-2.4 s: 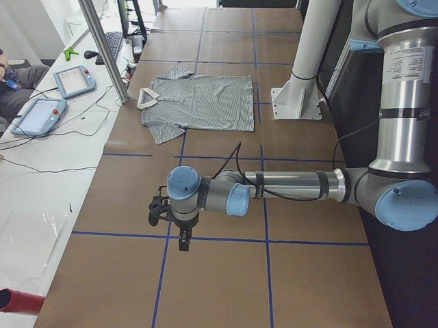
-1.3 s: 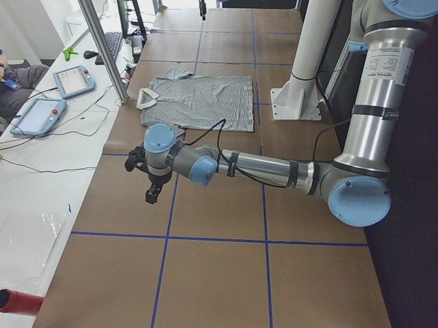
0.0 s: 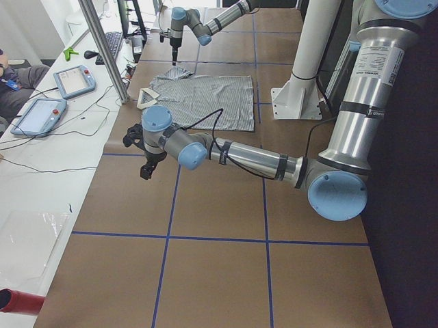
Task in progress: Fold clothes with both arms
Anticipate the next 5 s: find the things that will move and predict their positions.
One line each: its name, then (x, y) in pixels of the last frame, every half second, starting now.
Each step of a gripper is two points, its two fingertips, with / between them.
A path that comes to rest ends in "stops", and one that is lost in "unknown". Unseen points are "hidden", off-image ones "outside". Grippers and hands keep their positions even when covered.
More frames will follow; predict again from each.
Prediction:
robot's left gripper: (149, 177)/(162, 160) (149, 174)/(162, 156) (149, 173)/(161, 156) (149, 172)/(161, 155) (148, 171)/(161, 154) (148, 171)/(160, 154) (147, 170)/(160, 153) (146, 167)/(158, 150) (146, 152)/(155, 136) (156, 141)/(159, 126) (157, 147)/(159, 133)
robot's right gripper: (175, 66)/(175, 59) (176, 69)/(176, 62) (177, 70)/(177, 64) (177, 70)/(177, 67) (174, 69)/(174, 68) (176, 74)/(176, 74) (176, 83)/(176, 83) (174, 85)/(174, 80) (170, 82)/(172, 75) (180, 69)/(182, 62) (191, 61)/(192, 54)

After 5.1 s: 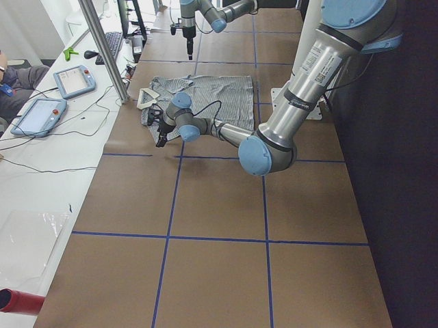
robot's left gripper: (158, 146)/(159, 133) (159, 145)/(161, 132) (157, 147)/(159, 135) (157, 144)/(158, 135) (156, 143)/(157, 135) (156, 147)/(158, 134) (156, 148)/(158, 136) (156, 144)/(157, 139) (156, 126)/(156, 126) (165, 108)/(165, 108) (165, 105)/(165, 105)

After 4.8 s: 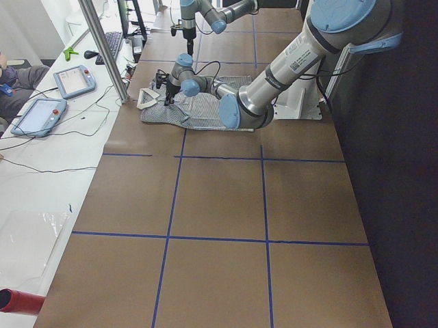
robot's left gripper: (166, 106)/(166, 105) (165, 105)/(165, 103) (173, 101)/(173, 91) (187, 103)/(188, 90) (192, 101)/(194, 88) (193, 99)/(194, 86) (193, 99)/(194, 86) (193, 100)/(195, 87) (193, 100)/(194, 87) (206, 107)/(205, 94) (236, 125)/(231, 113)
robot's right gripper: (192, 61)/(192, 55) (192, 61)/(192, 55) (195, 62)/(196, 55) (218, 69)/(219, 62) (238, 79)/(241, 73) (244, 81)/(247, 73) (245, 81)/(247, 74) (247, 80)/(247, 77) (248, 79)/(248, 78) (248, 76)/(248, 76) (247, 74)/(247, 74)

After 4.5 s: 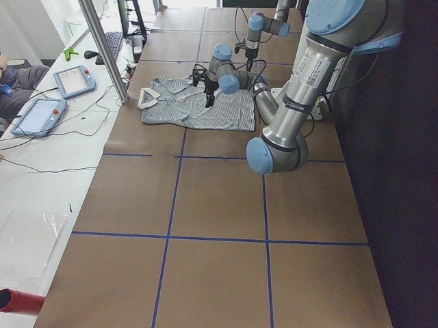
striped polo shirt: (199, 102) (199, 102) (200, 102) (200, 102) (200, 102) (200, 102) (200, 102) (208, 101) (216, 100) (219, 100) (211, 101)
robot's left gripper: (206, 107)/(206, 94) (236, 126)/(231, 113) (251, 135)/(245, 124) (255, 135)/(248, 124) (257, 134)/(252, 126) (255, 130)/(254, 128) (254, 125)/(254, 125) (257, 116)/(257, 116) (276, 111)/(276, 111) (268, 109)/(268, 109) (239, 108)/(239, 108)
robot's right gripper: (248, 76)/(248, 76) (247, 74)/(247, 74) (247, 73)/(247, 73) (246, 73)/(246, 73) (246, 73)/(246, 73) (246, 73)/(246, 73) (246, 72)/(246, 72) (250, 70)/(250, 70) (264, 62)/(264, 62) (255, 60)/(255, 60) (223, 58)/(223, 58)

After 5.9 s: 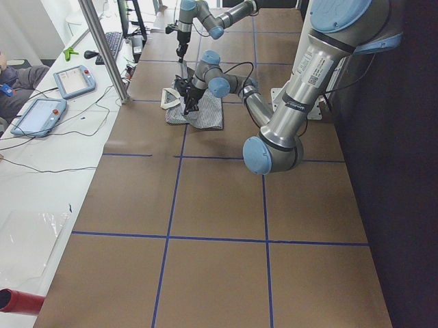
striped polo shirt: (195, 102) (195, 103) (195, 104) (195, 104) (195, 104) (195, 104) (195, 104) (195, 104) (200, 101) (213, 94) (226, 88)
robot's left gripper: (187, 114)/(187, 114) (180, 115)/(180, 114) (181, 115)/(178, 110) (183, 116)/(178, 103) (186, 110)/(182, 97) stops
robot's right gripper: (182, 63)/(182, 63) (179, 66)/(179, 66) (179, 67)/(179, 67) (178, 68)/(183, 64) (198, 72)/(201, 67) (210, 77)/(213, 71) (213, 80)/(215, 75) (214, 79)/(215, 77) (218, 74)/(218, 74) (233, 72)/(233, 72) (258, 67)/(258, 67)

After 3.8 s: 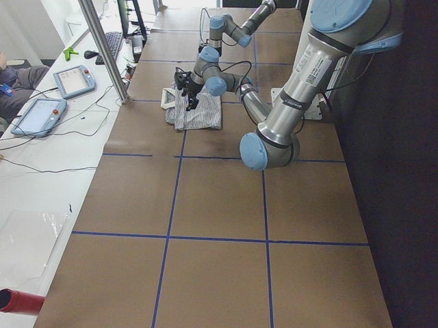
striped polo shirt: (195, 104) (208, 97) (221, 90) (229, 87) stops
robot's left gripper: (188, 111)/(184, 98) (188, 111)/(184, 98) (188, 112)/(184, 99) (189, 110)/(185, 97) (195, 107)/(191, 93) (208, 105)/(204, 91) (237, 109)/(229, 97) (242, 115)/(233, 105) (240, 116)/(232, 107) (240, 116)/(233, 108) (237, 111)/(237, 111)
robot's right gripper: (216, 76)/(216, 76) (226, 74)/(226, 73) (248, 69)/(248, 69) (268, 65)/(267, 65) (267, 66)/(265, 61) (251, 62)/(250, 58) (235, 61)/(232, 56) (227, 60)/(225, 56) stops

